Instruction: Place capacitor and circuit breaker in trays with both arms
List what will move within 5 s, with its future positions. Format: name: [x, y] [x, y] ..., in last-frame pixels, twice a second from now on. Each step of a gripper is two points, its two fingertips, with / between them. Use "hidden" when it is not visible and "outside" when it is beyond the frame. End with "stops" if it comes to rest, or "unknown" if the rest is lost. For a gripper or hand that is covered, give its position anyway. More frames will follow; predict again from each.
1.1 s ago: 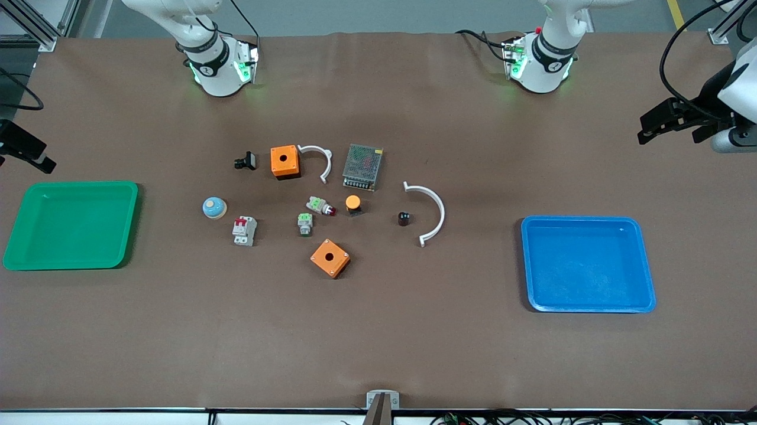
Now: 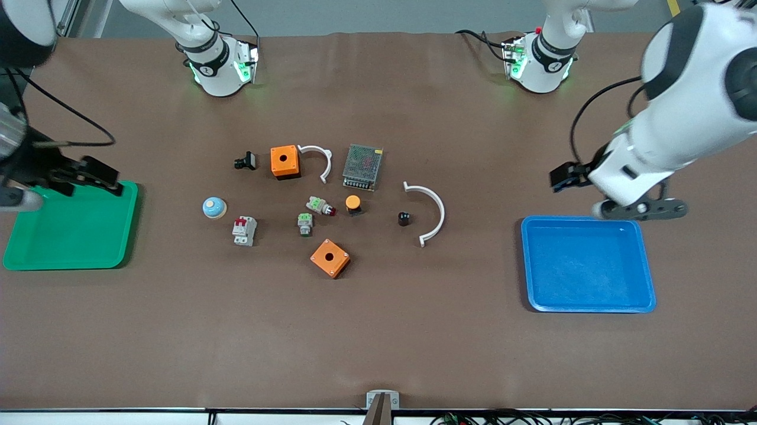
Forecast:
white circuit breaker with red switch: [244, 230] [244, 230] [244, 230] [244, 230] [244, 230] [244, 230] [244, 230] [219, 231] [162, 230] [85, 224] [63, 224]
small black capacitor: [403, 218] [403, 218] hidden hidden hidden hidden hidden hidden [450, 244] [527, 252] [586, 259]
robot's left gripper: [555, 189]/[601, 188] [470, 214]/[510, 207] [413, 229]/[443, 218] [393, 227]/[413, 217] [395, 226]/[413, 216] [399, 223]/[411, 217] [399, 222]/[409, 217] [404, 229]/[414, 224] [452, 252]/[464, 247] [534, 256]/[547, 253] [587, 261]/[600, 260]
robot's right gripper: [77, 192]/[121, 192] [154, 214]/[194, 209] [195, 232]/[229, 229] [216, 228]/[248, 228] [226, 228]/[256, 228] [229, 228]/[256, 228] [237, 229]/[250, 229] [227, 230]/[240, 231] [152, 227]/[166, 229] [62, 220]/[78, 221] [48, 222]/[62, 223]

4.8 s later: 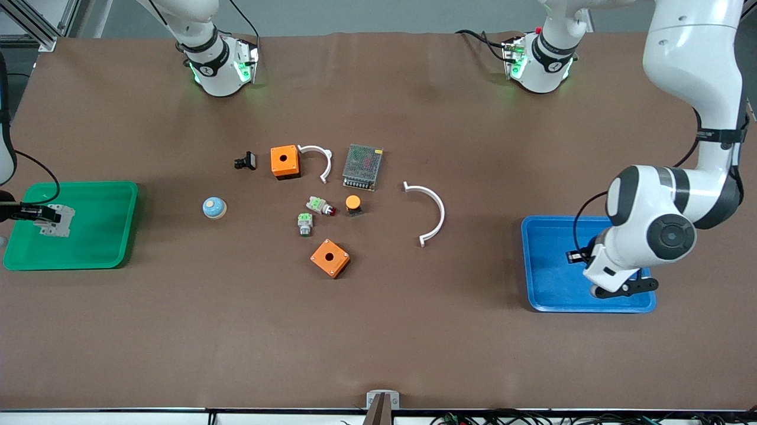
white circuit breaker with red switch: [57, 221] [71, 228] stops
small black capacitor: [575, 256] [602, 262] [613, 262] stops
robot's left gripper: [576, 257]/[589, 254] [602, 266]/[614, 265] [611, 263]/[624, 264] [604, 265]/[638, 266] [631, 239]/[676, 240] [655, 179]/[704, 175] [641, 153]/[692, 151] [638, 145]/[689, 142] [646, 143]/[698, 139] [654, 147]/[706, 143] [634, 153]/[685, 151]
robot's right gripper: [44, 218]/[59, 219] [60, 225]/[73, 226] [61, 228]/[74, 227] [50, 228]/[76, 227] outside/[37, 199] [37, 180]/[76, 181] [73, 180]/[112, 182] [90, 184]/[130, 187] [59, 185]/[101, 188] [33, 183]/[76, 188] [21, 182]/[66, 186]

